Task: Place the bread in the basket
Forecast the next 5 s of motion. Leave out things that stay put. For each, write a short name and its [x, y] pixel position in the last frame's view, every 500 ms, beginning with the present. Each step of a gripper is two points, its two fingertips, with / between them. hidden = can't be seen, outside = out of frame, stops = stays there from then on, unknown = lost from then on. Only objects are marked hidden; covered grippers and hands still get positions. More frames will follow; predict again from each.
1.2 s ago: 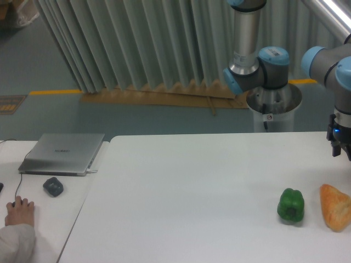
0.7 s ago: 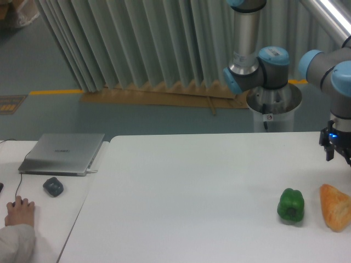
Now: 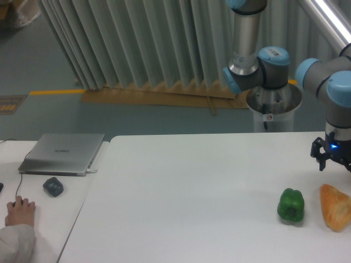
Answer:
triangular bread: [336, 208] [336, 208] [336, 208] [336, 208] [336, 208] [338, 210] [340, 208] [340, 196] [340, 183] [349, 173] hidden
gripper: outside/[324, 168] outside/[320, 177] [350, 200]/[319, 187] outside/[325, 196] outside/[328, 197] outside/[335, 202] [350, 207]/[339, 202] [347, 196]/[336, 191] outside/[343, 175] outside outside

